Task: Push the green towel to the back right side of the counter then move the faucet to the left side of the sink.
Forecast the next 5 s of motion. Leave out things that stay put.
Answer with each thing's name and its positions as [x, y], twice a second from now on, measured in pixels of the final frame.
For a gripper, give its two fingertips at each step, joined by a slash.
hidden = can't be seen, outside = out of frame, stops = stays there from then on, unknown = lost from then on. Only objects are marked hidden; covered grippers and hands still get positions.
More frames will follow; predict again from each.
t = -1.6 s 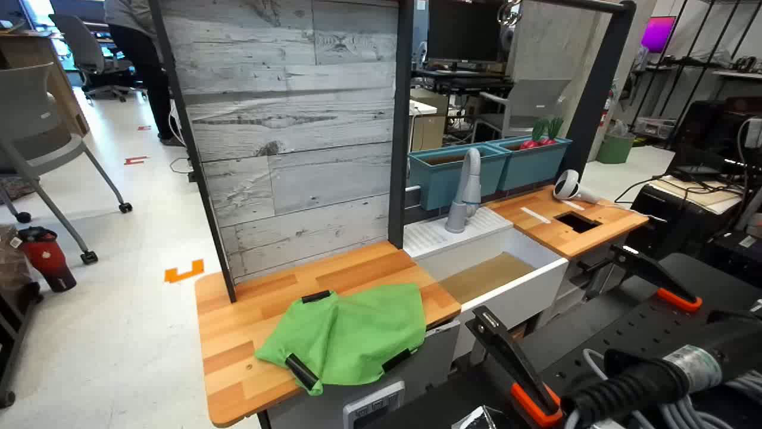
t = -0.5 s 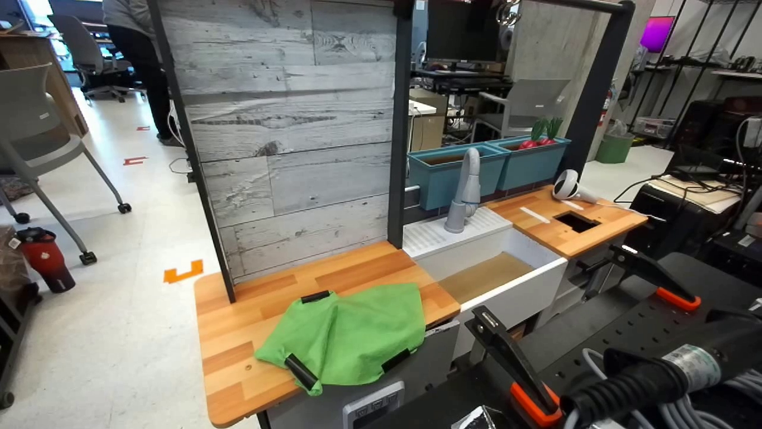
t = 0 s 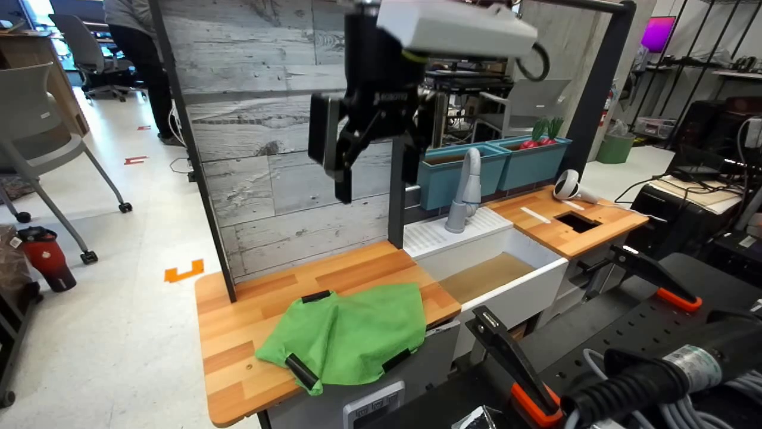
green towel: [345, 335] [345, 335] [345, 335] [342, 332] [334, 318] [335, 300] [352, 287] [370, 282] [380, 280] stops
gripper: [407, 183]/[347, 200] [380, 266]/[327, 291] [359, 314]/[309, 347] [352, 323]/[305, 356] [340, 308]/[294, 338] [340, 285]/[296, 308] [361, 275]/[320, 293] [378, 272]/[337, 287] [389, 268]/[349, 282] [395, 268]/[351, 283] [443, 243]/[395, 259]

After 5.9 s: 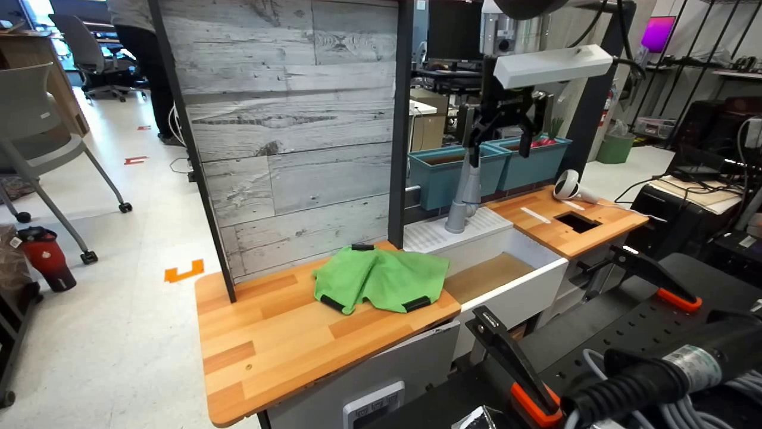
gripper: [522, 156]/[477, 166] [494, 160]/[450, 161] [495, 173]/[454, 170] [481, 188]/[458, 187] [474, 192]/[459, 191] [466, 191]/[451, 188] [454, 189]/[440, 184] [450, 187]/[436, 182] [435, 182]/[416, 172] [434, 166]/[403, 147] [439, 165]/[404, 142]

